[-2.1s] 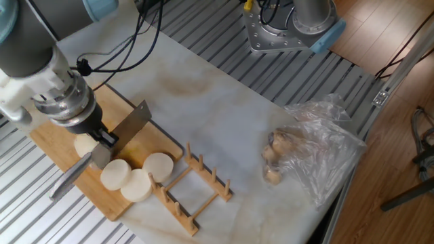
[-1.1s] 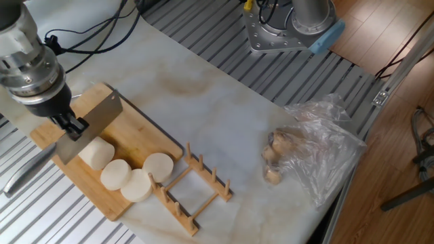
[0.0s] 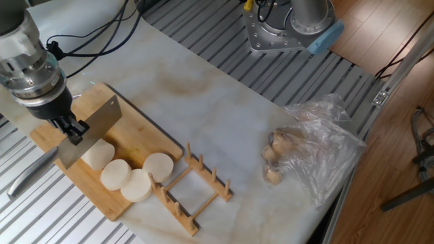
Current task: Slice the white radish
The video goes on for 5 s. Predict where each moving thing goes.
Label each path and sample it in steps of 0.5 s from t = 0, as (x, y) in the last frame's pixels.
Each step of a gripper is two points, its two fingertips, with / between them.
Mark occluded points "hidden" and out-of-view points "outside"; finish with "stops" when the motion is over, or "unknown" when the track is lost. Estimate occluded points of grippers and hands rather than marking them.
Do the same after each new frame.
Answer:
steel cleaver: (74, 141) (75, 141) (76, 143) (77, 144) (82, 141) (87, 138) (87, 139) (84, 143) (77, 149) (75, 153) (75, 157)
white radish chunk: (93, 150) (93, 150) (93, 150) (94, 150) (99, 145) (105, 139) (104, 140) (100, 144) (92, 148) (91, 153) (91, 157)
gripper: (77, 141)/(77, 140) (79, 141)/(79, 141) (80, 144)/(80, 144) (83, 145)/(82, 144) (85, 146)/(84, 146) (87, 145)/(86, 145) (88, 150)/(88, 150) (85, 147)/(85, 147) (75, 153)/(74, 153) (74, 159)/(72, 158) (75, 162)/(72, 160)

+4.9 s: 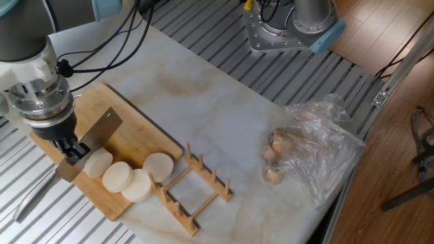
gripper: (75, 161)/(73, 160) (77, 163)/(73, 159) (79, 160)/(74, 156) (83, 154)/(79, 151) (84, 150)/(83, 150) (86, 148)/(85, 148) (89, 148)/(88, 148) (90, 148)/(90, 147) (89, 148)/(88, 147) (87, 150)/(87, 149) (83, 154)/(83, 154)

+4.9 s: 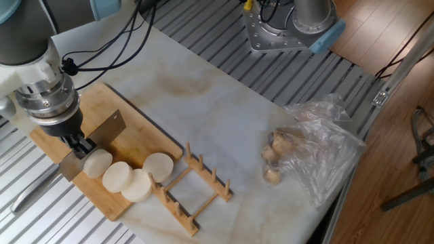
gripper: (84, 153)/(83, 153) (82, 155)/(82, 155) (82, 156)/(81, 156) (82, 157)/(82, 156) (83, 157)/(82, 157) (84, 158)/(83, 157) (85, 158)/(85, 158) (85, 160)/(84, 160) stops

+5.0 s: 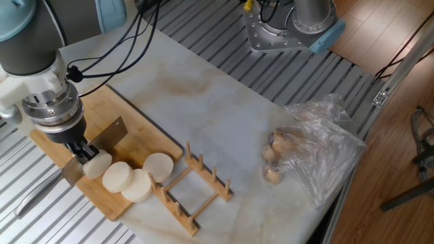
steel cleaver: (77, 161) (77, 161) (77, 161) (77, 161) (77, 161) (74, 163) (79, 160) (88, 154) stops
white radish chunk: (91, 159) (91, 159) (91, 159) (91, 159) (91, 159) (88, 160) (92, 157) (100, 150) stops
gripper: (85, 163)/(84, 162) (84, 163)/(84, 163) (83, 164)/(82, 164) (81, 164)/(81, 164) (82, 165)/(82, 165) (82, 162)/(82, 161) (86, 158)/(86, 157) (94, 153)/(94, 153) stops

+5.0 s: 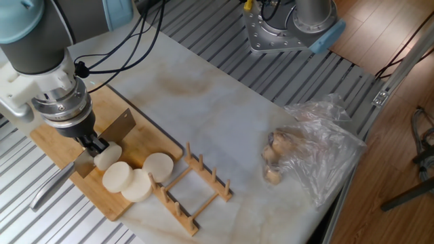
gripper: (93, 156)/(93, 155) (93, 157)/(93, 156) (93, 157)/(93, 157) (94, 157)/(93, 157) (93, 152)/(93, 152) (92, 151)/(91, 150) (94, 155)/(88, 151) (95, 155)/(87, 149) (93, 157)/(84, 150) (92, 154)/(85, 148) (96, 146)/(91, 142)

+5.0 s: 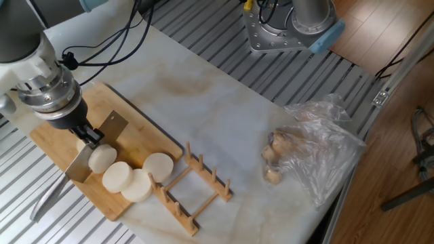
steel cleaver: (84, 159) (84, 159) (85, 159) (85, 159) (86, 159) (87, 159) (87, 160) (87, 160) (89, 159) (92, 159) (94, 159)
white radish chunk: (96, 153) (97, 153) (97, 153) (98, 152) (99, 152) (100, 151) (101, 151) (101, 151) (104, 150) (106, 150) (108, 150)
gripper: (96, 146)/(91, 142) (96, 146)/(93, 144) (95, 145)/(95, 145) (99, 144)/(99, 144) (103, 145)/(102, 145) (109, 144)/(109, 143) (113, 144)/(112, 144) (115, 144)/(114, 144) (115, 144)/(112, 142) (113, 147)/(105, 141) (109, 144)/(105, 142)

